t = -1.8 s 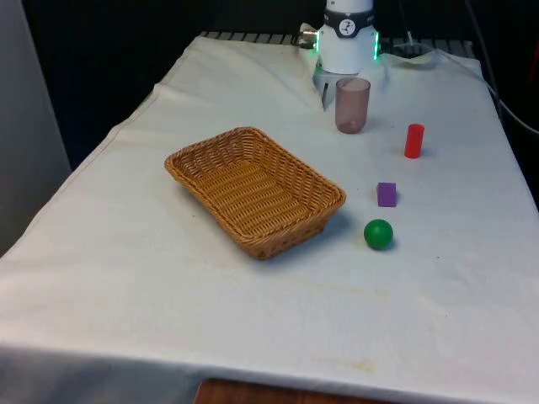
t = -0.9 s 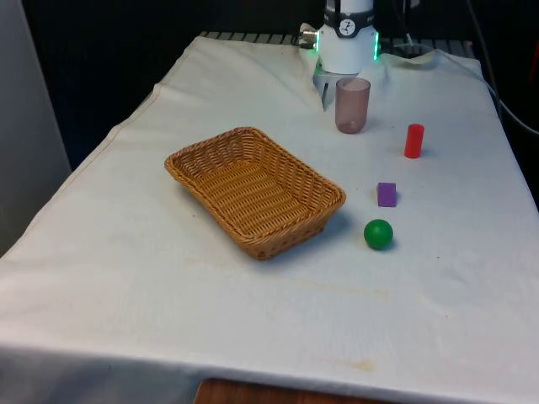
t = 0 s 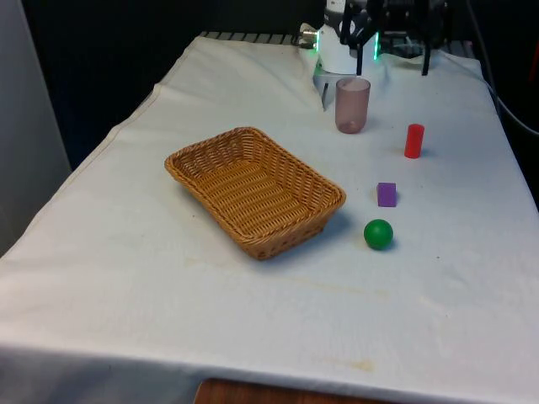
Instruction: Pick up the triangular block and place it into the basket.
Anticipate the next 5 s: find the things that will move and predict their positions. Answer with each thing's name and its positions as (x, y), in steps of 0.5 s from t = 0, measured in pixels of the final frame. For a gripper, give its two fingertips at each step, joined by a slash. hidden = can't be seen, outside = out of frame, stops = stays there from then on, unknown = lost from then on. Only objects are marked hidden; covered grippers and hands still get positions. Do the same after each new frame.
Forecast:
purple triangular block: (387, 194) (387, 194) (387, 194) (387, 194) (387, 194) (387, 194) (387, 194) (387, 194) (387, 194) (392, 190) (399, 177)
black two-finger gripper: (359, 75)/(424, 75) (365, 105)/(428, 105) (366, 130)/(428, 131) (362, 149)/(422, 150) (358, 165)/(417, 167) (357, 172)/(414, 175) (357, 178)/(414, 182) (358, 186)/(412, 190) (368, 194)/(401, 196) (379, 191)/(403, 193) (387, 179)/(410, 180)

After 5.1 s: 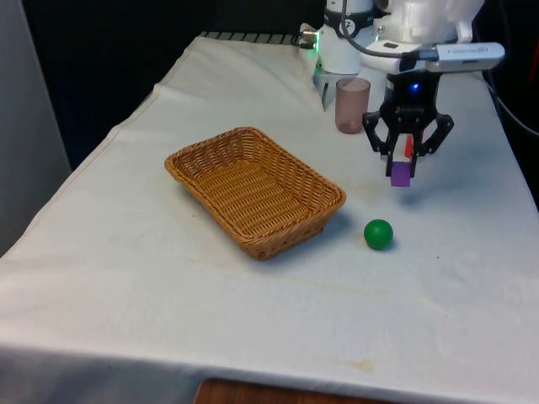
purple triangular block: (401, 174) (399, 163) (379, 151) (360, 133) (327, 136) (288, 147) (255, 165) (241, 180) (235, 192) (232, 194) (230, 196)
black two-finger gripper: (388, 176)/(412, 178) (386, 166)/(411, 167) (366, 153)/(391, 155) (347, 137)/(373, 138) (314, 138)/(339, 141) (276, 148)/(300, 152) (245, 165)/(268, 169) (230, 179)/(256, 185) (223, 189)/(253, 197) (224, 175)/(264, 184) (224, 162)/(275, 171)

